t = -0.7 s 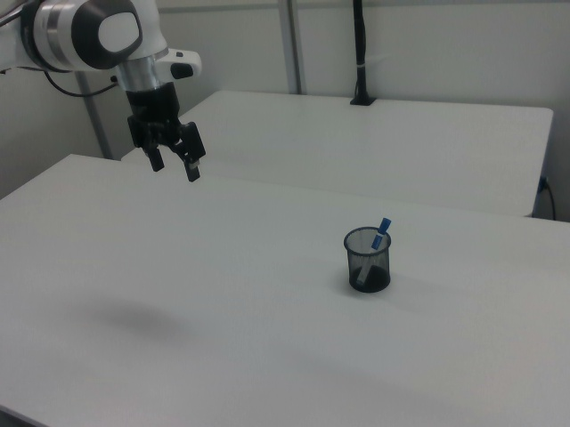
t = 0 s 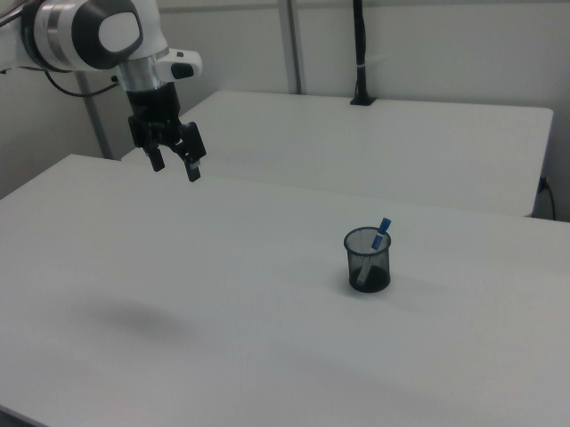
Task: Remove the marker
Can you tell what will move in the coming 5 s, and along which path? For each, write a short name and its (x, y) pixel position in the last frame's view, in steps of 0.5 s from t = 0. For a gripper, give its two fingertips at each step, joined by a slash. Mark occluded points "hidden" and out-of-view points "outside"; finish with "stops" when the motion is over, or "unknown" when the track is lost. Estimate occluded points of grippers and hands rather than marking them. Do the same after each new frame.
blue and white marker: (373, 252) (373, 252) (373, 252) (373, 252) (373, 252) (373, 252) (375, 250) (360, 232) (328, 199) (282, 199) (223, 236)
gripper: (195, 179)/(162, 170) (216, 172)/(184, 162) (298, 174)/(267, 159) (370, 206)/(338, 192) (397, 216)/(367, 202) (396, 230)/(374, 220) (391, 227)/(384, 224) (398, 201)/(391, 198) (367, 148)/(360, 146) (281, 173)/(275, 172) (224, 213)/(217, 212)

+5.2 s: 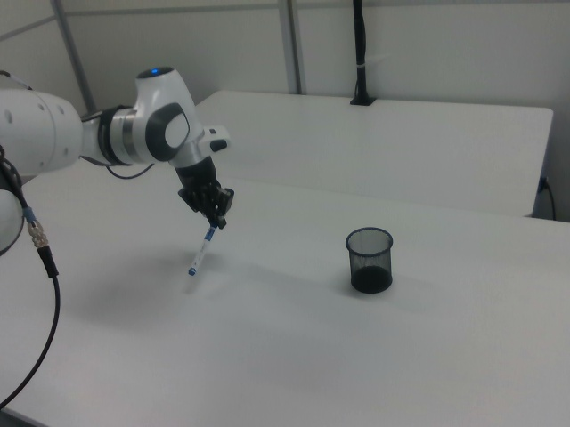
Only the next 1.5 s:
blue and white marker: (204, 247) (195, 247) (186, 247) (177, 246)
gripper: (222, 227)/(216, 226) (233, 227)/(223, 226) (235, 197)/(204, 192) (209, 175)/(177, 172)

